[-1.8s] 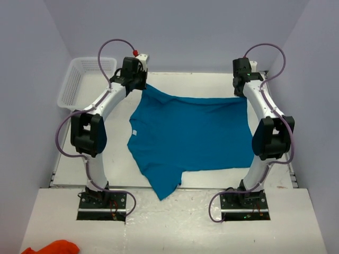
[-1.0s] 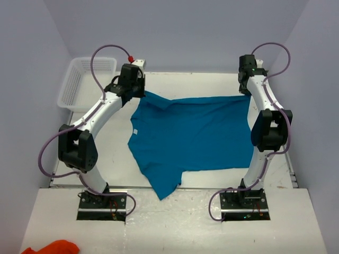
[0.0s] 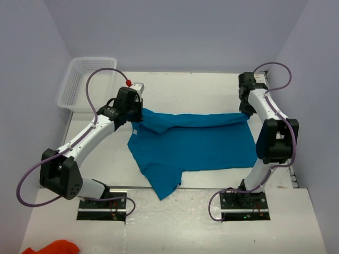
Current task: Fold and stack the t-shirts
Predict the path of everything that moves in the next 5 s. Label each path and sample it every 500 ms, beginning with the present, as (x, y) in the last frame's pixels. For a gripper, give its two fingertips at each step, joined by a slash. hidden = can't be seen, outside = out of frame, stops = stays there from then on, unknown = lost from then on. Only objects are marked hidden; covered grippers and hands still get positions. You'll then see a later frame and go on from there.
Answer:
teal t-shirt: (188, 144) (188, 145) (188, 146) (188, 146) (188, 146) (188, 146) (184, 142) (179, 137) (177, 136) (177, 136) (179, 133)
robot's left gripper: (142, 117)/(142, 117) (145, 123)/(145, 123) (130, 130)/(144, 129) (157, 121)/(157, 121) (153, 110)/(153, 110) (152, 117)/(152, 117) (148, 118)/(148, 118) (143, 106)/(143, 106) stops
robot's right gripper: (250, 115)/(250, 115) (249, 118)/(249, 118) (239, 117)/(257, 122) (237, 104)/(237, 104) (230, 114)/(230, 114) (230, 109)/(230, 109) (231, 110)/(231, 110) (230, 109)/(230, 109) (228, 118)/(228, 118) (227, 117)/(227, 117) (227, 111)/(227, 111)

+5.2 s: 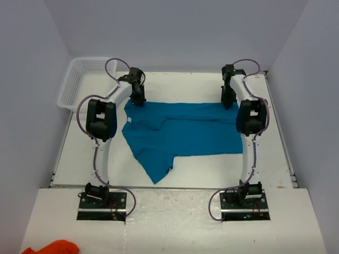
robot's left gripper: (143, 106)/(143, 106) (143, 98)/(145, 98) (135, 85)/(151, 84) (138, 128)/(151, 127) (140, 165)/(152, 164) (143, 171)/(152, 171) (151, 172)/(151, 172) (156, 160)/(156, 160) (153, 160)/(153, 160) (155, 159)/(155, 159) (155, 158)/(155, 158)
robot's right gripper: (227, 108)/(227, 108) (227, 102)/(227, 102) (226, 72)/(241, 73) (232, 117)/(247, 124) (228, 117)/(243, 124) (228, 119)/(242, 126) (229, 119)/(244, 126) (228, 139)/(242, 146) (238, 145)/(249, 153) (242, 147)/(251, 154) (245, 148)/(246, 148)

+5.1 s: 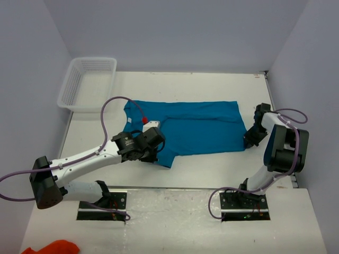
teal t-shirt: (181, 129) (182, 129) (182, 125) (183, 122) (183, 120) (183, 120) (183, 119) stops
robot's left gripper: (155, 158)/(155, 158) (152, 154)/(152, 154) (151, 130)/(151, 130) (144, 118)/(144, 118) (142, 112)/(142, 112) (142, 109)/(142, 109) (146, 106)/(146, 106) (145, 96)/(145, 96) (134, 105)/(151, 105) (155, 117)/(167, 116) (160, 118)/(171, 117)
robot's right gripper: (245, 148)/(245, 148) (247, 146)/(247, 146) (249, 133)/(249, 133) (246, 127)/(246, 127) (245, 124)/(245, 124) (244, 122)/(244, 122) (239, 113)/(248, 116) (237, 98)/(237, 98) (220, 107)/(226, 108) (222, 113)/(222, 113) (225, 107)/(225, 107)

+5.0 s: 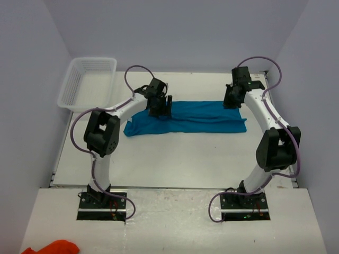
robot's left gripper: (160, 117)/(171, 117) (159, 119)/(169, 120) (158, 119)/(164, 120) (161, 119)/(164, 119) (163, 114)/(164, 114) (165, 104)/(174, 106) (160, 95)/(175, 99) (160, 95)/(173, 97) (161, 103)/(173, 105) (160, 103)/(173, 105) (155, 110)/(168, 113)
robot's right gripper: (225, 107)/(225, 107) (225, 108)/(225, 108) (225, 109)/(225, 109) (224, 109)/(225, 110) (224, 110)/(224, 110) (224, 110)/(224, 110) (223, 110)/(225, 110) (235, 117)/(235, 117) (236, 121)/(236, 121) (233, 118)/(233, 118) (233, 116)/(233, 116)

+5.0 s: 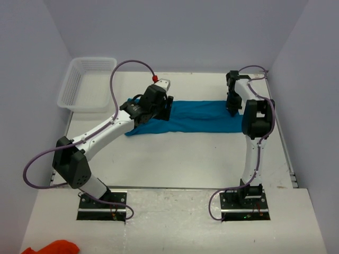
teal t-shirt: (182, 117) (182, 117) (182, 117) (182, 117) (182, 116) (182, 116) (183, 119) (183, 124) (177, 126) (174, 128) (174, 128)
robot's left gripper: (156, 110)/(169, 113) (151, 114)/(165, 115) (149, 114)/(149, 114) (153, 116)/(153, 116) (154, 116)/(154, 116) (153, 115)/(153, 115) (152, 110)/(152, 110) (155, 103)/(155, 103) (155, 100)/(155, 100) (149, 90)/(152, 90) (156, 97)/(156, 97)
robot's right gripper: (233, 116)/(233, 116) (233, 107)/(237, 108) (221, 103)/(221, 103) (214, 116)/(214, 116) (208, 120)/(208, 120) (200, 126)/(200, 126) (197, 133)/(197, 133) (182, 142)/(182, 142) (170, 148)/(170, 148) (187, 138)/(188, 138) (199, 141)/(199, 141)

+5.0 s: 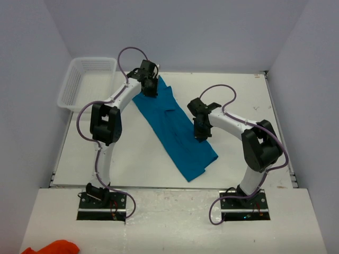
teal t-shirt: (174, 128) (174, 128) (168, 127) (162, 127) (160, 129) (163, 132) (163, 133) (163, 131) (161, 127) stops
robot's left gripper: (156, 97)/(156, 97) (159, 102)/(159, 102) (162, 96)/(162, 96) (164, 96)/(164, 96) (147, 87)/(160, 88) (141, 70)/(149, 70) (153, 103)/(153, 103) (156, 104)/(156, 104) (161, 97)/(161, 97) (157, 96)/(164, 96) (150, 63)/(165, 64)
robot's right gripper: (199, 141)/(199, 141) (199, 150)/(199, 150) (184, 157)/(184, 157) (166, 163)/(166, 163) (167, 165)/(172, 164) (180, 152)/(185, 151) (192, 172)/(192, 172) (187, 176)/(187, 176) (176, 178)/(176, 178) (174, 177)/(174, 177) (172, 157)/(173, 157)

